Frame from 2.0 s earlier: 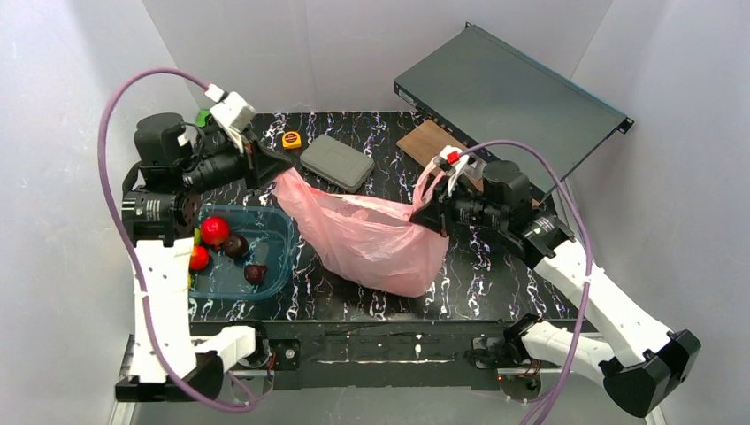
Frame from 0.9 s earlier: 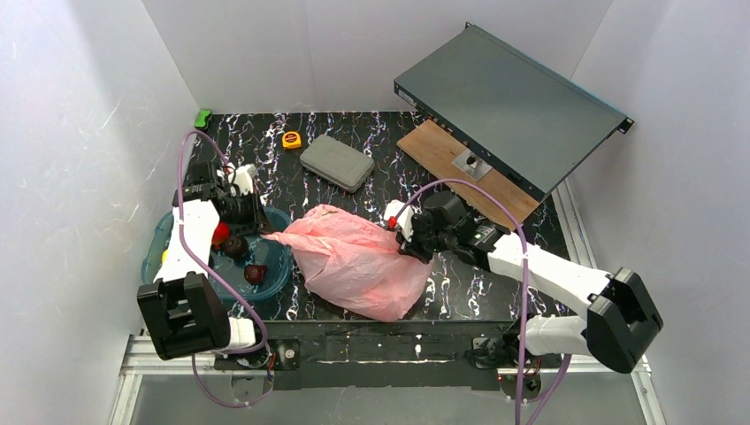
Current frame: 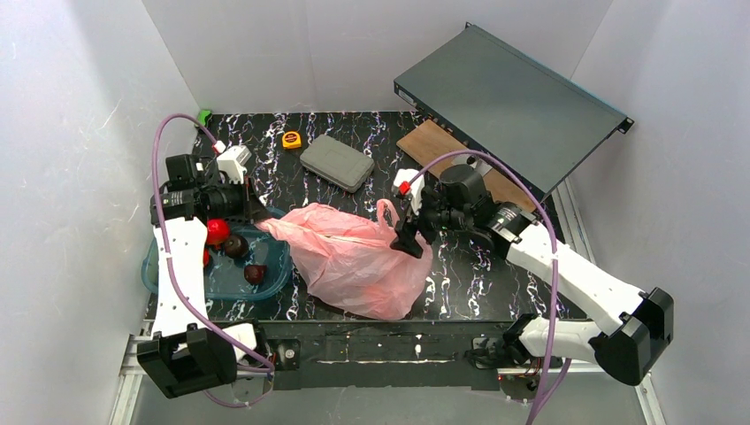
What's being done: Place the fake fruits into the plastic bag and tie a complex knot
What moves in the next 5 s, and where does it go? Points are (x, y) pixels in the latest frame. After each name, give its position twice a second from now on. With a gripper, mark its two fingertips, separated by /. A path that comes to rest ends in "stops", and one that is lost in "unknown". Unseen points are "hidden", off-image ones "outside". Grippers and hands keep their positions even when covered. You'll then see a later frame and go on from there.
pink plastic bag: (354, 259) (355, 259) (359, 258) (370, 259) (376, 259) (370, 260) (357, 269) (355, 271) (354, 270) (352, 272) (349, 275)
robot's left gripper: (270, 213)/(270, 213) (269, 211)/(271, 211) (328, 202)/(333, 243) (372, 266)/(371, 274) (372, 269)/(372, 269) (362, 221)/(366, 235) (361, 197)/(367, 210) (368, 204)/(368, 204) (366, 209)/(366, 209) (344, 194)/(357, 195) (335, 226)/(354, 211)
robot's right gripper: (390, 245)/(402, 215) (389, 224)/(389, 223) (396, 213)/(396, 213) (402, 202)/(402, 202) (387, 200)/(387, 200) (385, 197)/(385, 197) (374, 217)/(374, 216) (372, 237)/(381, 210) (384, 252)/(391, 226) (377, 239)/(377, 239) (378, 235)/(378, 235)

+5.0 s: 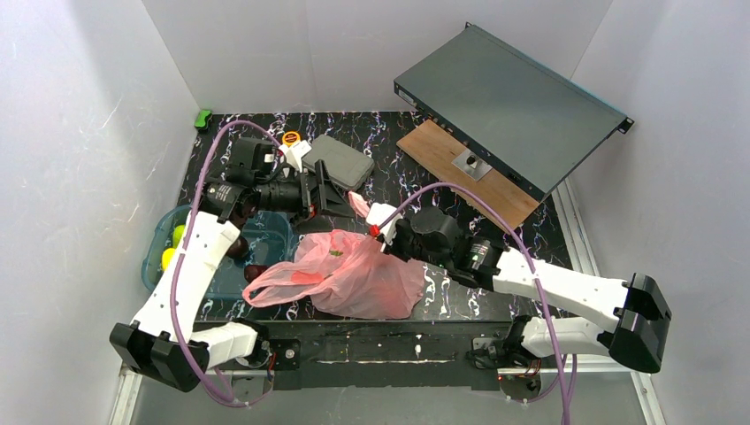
pink plastic bag: (349, 275) (348, 276) (345, 274) (345, 274) (346, 277) (355, 277) (366, 271) (382, 264) (383, 260) (376, 279) (375, 278)
robot's left gripper: (333, 226)/(353, 214) (347, 222)/(358, 209) (350, 222)/(350, 222) (352, 229)/(352, 229) (352, 230)/(352, 230) (299, 199)/(322, 220) (308, 266)/(330, 275) (319, 270)/(320, 271) (312, 277)/(312, 277) (305, 275)/(305, 275) (295, 209)/(305, 249)
robot's right gripper: (379, 235)/(379, 235) (371, 238)/(371, 238) (378, 263)/(385, 224) (360, 262)/(358, 229) (350, 265)/(350, 265) (376, 247)/(376, 247) (391, 246)/(391, 246) (407, 247)/(407, 247) (366, 231)/(366, 231) (383, 274)/(383, 274) (385, 273)/(385, 273)

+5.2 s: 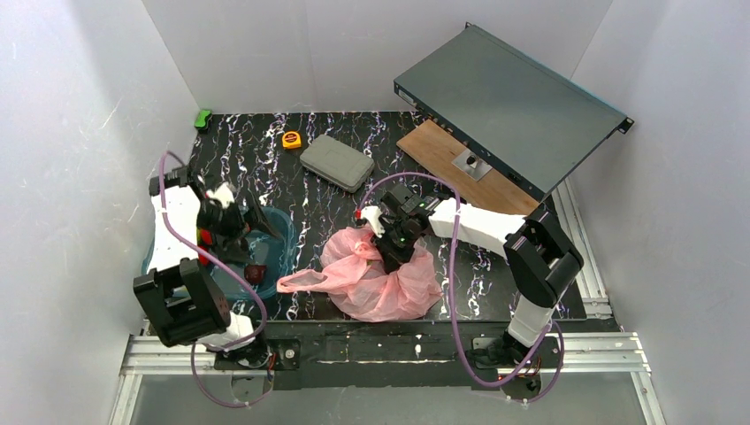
pink plastic bag: (375, 277) (375, 277) (376, 272) (378, 264) (381, 261) (384, 256) (382, 253) (382, 257) (384, 263) stops
robot's left gripper: (256, 260)/(280, 239) (272, 302)/(291, 273) (296, 295)/(310, 272) (290, 235)/(290, 235) (294, 271)/(294, 271) (301, 265)/(301, 265) (313, 236)/(313, 236) (347, 229)/(347, 229) (366, 225)/(366, 225) (365, 227)/(365, 227) (382, 236)/(382, 236)
robot's right gripper: (388, 271)/(388, 271) (388, 271)/(388, 271) (388, 270)/(388, 270) (398, 254)/(398, 254) (409, 243)/(409, 243) (411, 236)/(411, 236) (390, 230)/(390, 230) (371, 240)/(371, 240) (386, 260)/(387, 253) (409, 259)/(414, 236) (401, 250)/(403, 242)

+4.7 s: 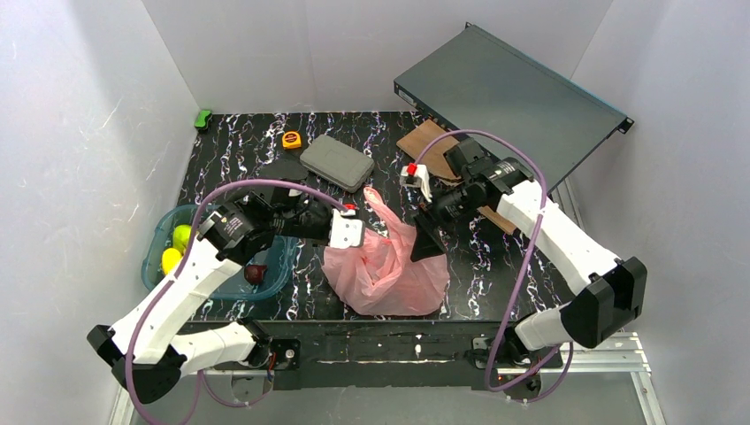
robot's left gripper: (365, 228)/(365, 228) (384, 236)/(384, 236) (393, 227)/(393, 227) (397, 219)/(397, 219) (382, 213)/(381, 236) (376, 229)/(376, 238) (385, 243)/(385, 243) (395, 235)/(395, 235) (355, 198)/(358, 225) (351, 194)/(346, 229) (367, 215)/(366, 220)
robot's right gripper: (410, 259)/(415, 236) (400, 249)/(401, 244) (390, 260)/(390, 241) (381, 261)/(380, 244) (381, 255)/(381, 255) (383, 255)/(383, 255) (383, 257)/(383, 254) (382, 264)/(381, 256) (382, 259)/(382, 258) (384, 263)/(384, 262) (385, 265)/(385, 264)

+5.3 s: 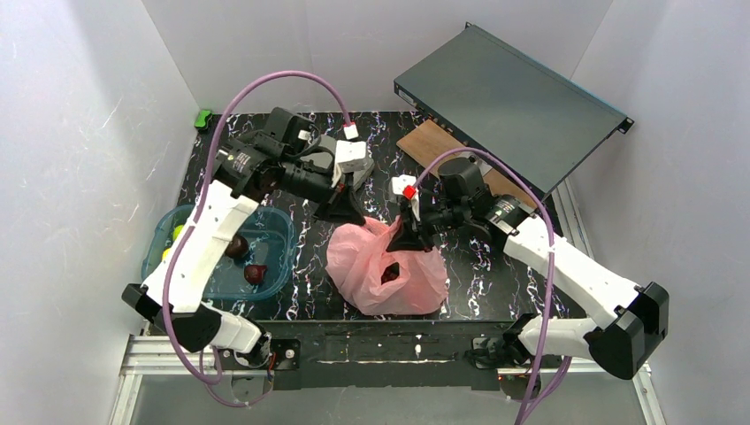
robot's left gripper: (366, 221)/(366, 221) (389, 275)/(389, 275) (374, 228)/(374, 228) (409, 256)/(409, 256) (399, 239)/(399, 239) (391, 235)/(391, 235) (395, 238)/(395, 238) (396, 239)/(396, 239) (399, 243)/(399, 243) (398, 253)/(398, 253) (398, 260)/(398, 260)
robot's right gripper: (386, 248)/(386, 247) (393, 235)/(393, 235) (399, 233)/(400, 233) (399, 224)/(399, 224) (399, 226)/(399, 226) (392, 242)/(406, 234) (441, 227)/(446, 222) (426, 244)/(431, 237) (391, 266)/(401, 247) (365, 267)/(378, 245) (398, 269)/(408, 243)

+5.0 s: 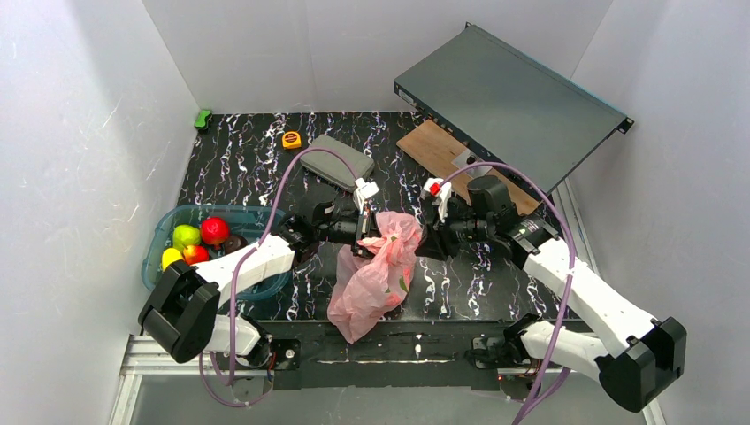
robot's right gripper: (414, 253)/(418, 246) (398, 262)/(403, 249) (380, 263)/(387, 249) (375, 268)/(383, 254) (382, 261)/(393, 235) (415, 273)/(419, 259) (398, 269)/(403, 250) (400, 259)/(402, 253) (404, 258)/(404, 258) (399, 265)/(401, 257) (396, 263)/(399, 252)

